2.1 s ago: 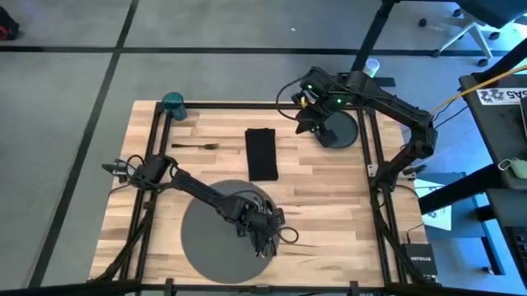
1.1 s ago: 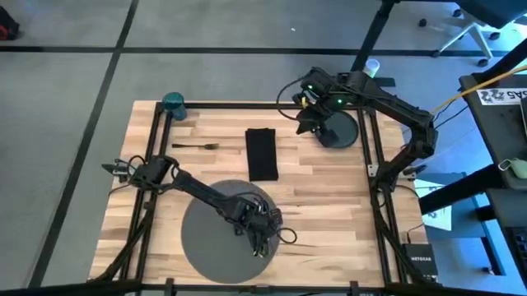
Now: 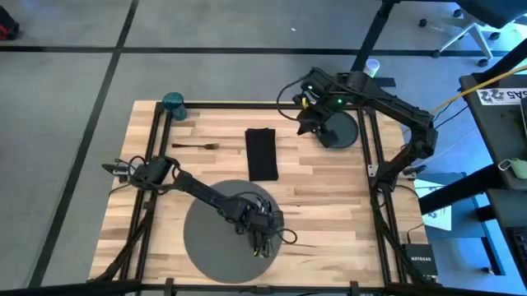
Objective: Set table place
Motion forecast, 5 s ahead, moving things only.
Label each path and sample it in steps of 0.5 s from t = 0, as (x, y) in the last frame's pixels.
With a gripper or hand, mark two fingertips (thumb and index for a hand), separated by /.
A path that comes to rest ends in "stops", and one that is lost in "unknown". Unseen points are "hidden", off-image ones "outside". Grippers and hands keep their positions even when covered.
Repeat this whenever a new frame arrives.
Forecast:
left gripper: (255, 256)/(264, 257) (256, 254)/(266, 255) (258, 253)/(268, 254) (259, 252)/(271, 252) (258, 254)/(272, 251) (254, 256)/(272, 249) (243, 254)/(259, 245) (233, 252)/(244, 245) (224, 243)/(233, 236) (217, 219)/(224, 212) (212, 189)/(218, 182)
right gripper: (297, 134)/(300, 135) (297, 134)/(300, 135) (297, 134)/(300, 135) (297, 134)/(300, 135) (298, 135)/(300, 136) (299, 135)/(301, 136) (304, 133)/(306, 135) (308, 139)/(309, 141) (310, 146)/(310, 148) stops

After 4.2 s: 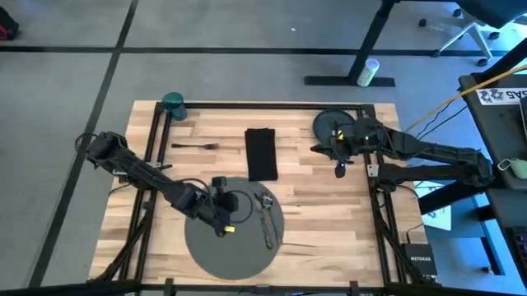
metal fork: (195, 146) (195, 146) (195, 146) (195, 146) (195, 146) (195, 146) (195, 146) (195, 146) (207, 155) (236, 151) (259, 148)
left gripper: (220, 236)/(228, 230) (215, 207)/(222, 200) (211, 178)/(215, 169) (206, 149)/(209, 139) (206, 149)/(209, 140) (207, 149)/(209, 141) (207, 149)/(209, 143) (208, 148)/(209, 145) (215, 150)/(213, 147) (238, 144)/(239, 143) (256, 140)/(259, 139)
right gripper: (310, 148)/(310, 150) (309, 149)/(309, 151) (307, 150)/(307, 152) (306, 151)/(306, 153) (306, 153)/(306, 154) (306, 154)/(306, 156) (306, 155)/(306, 156) (306, 155)/(306, 156) (306, 155)/(306, 156) (306, 157)/(306, 159) (306, 160)/(306, 162)

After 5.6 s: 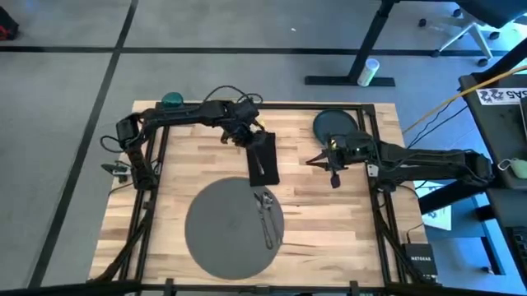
left gripper: (250, 146)/(254, 144) (245, 153)/(249, 150) (248, 158)/(254, 155) (251, 161)/(258, 156) (253, 161)/(259, 156) (253, 161)/(260, 157) (254, 161)/(260, 157) (255, 163)/(260, 160) (257, 169)/(261, 167) (258, 175)/(262, 173) (259, 176)/(263, 175)

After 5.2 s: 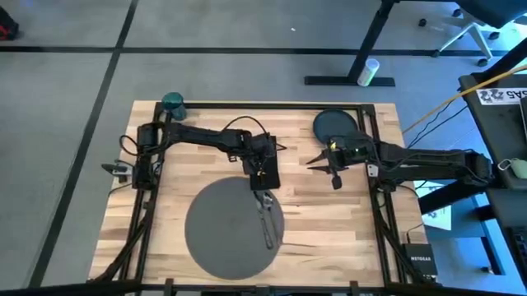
left gripper: (259, 177)/(263, 175) (259, 176)/(263, 175) (259, 174)/(263, 173) (260, 176)/(264, 175) (261, 175)/(265, 174) (261, 174)/(265, 173) (261, 172)/(265, 171) (260, 170)/(266, 169) (258, 165)/(268, 164) (257, 160)/(271, 159) (254, 158)/(269, 157)

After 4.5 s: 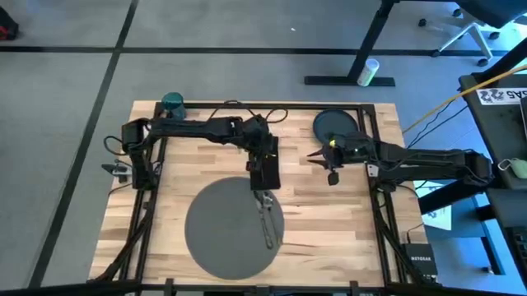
left gripper: (257, 160)/(271, 159) (254, 158)/(269, 157) (251, 156)/(266, 155) (228, 123)/(243, 116) (200, 102)/(218, 90) (180, 104)/(199, 91) (168, 110)/(187, 102) (175, 111)/(192, 104) (204, 110)/(219, 104) (232, 108)/(248, 104) (250, 110)/(266, 107)
human hand: outside outside outside outside outside outside outside outside outside (205, 287)/(204, 268) (226, 289)/(228, 268)

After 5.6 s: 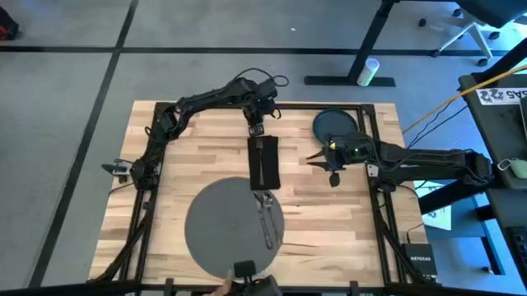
left gripper: (253, 113)/(269, 111) (256, 115)/(272, 113) (258, 116)/(274, 115) (255, 116)/(272, 115) (252, 116)/(271, 116) (250, 116)/(272, 116) (249, 117)/(275, 117) (252, 122)/(281, 123) (254, 132)/(282, 134) (254, 144)/(278, 147) (254, 152)/(278, 155)
human hand: (231, 291)/(231, 271) (236, 291)/(236, 268) (240, 290)/(239, 267) (238, 290)/(236, 267) (239, 290)/(237, 266) (241, 290)/(239, 265) (241, 291)/(240, 265) (240, 290)/(245, 273) outside outside outside

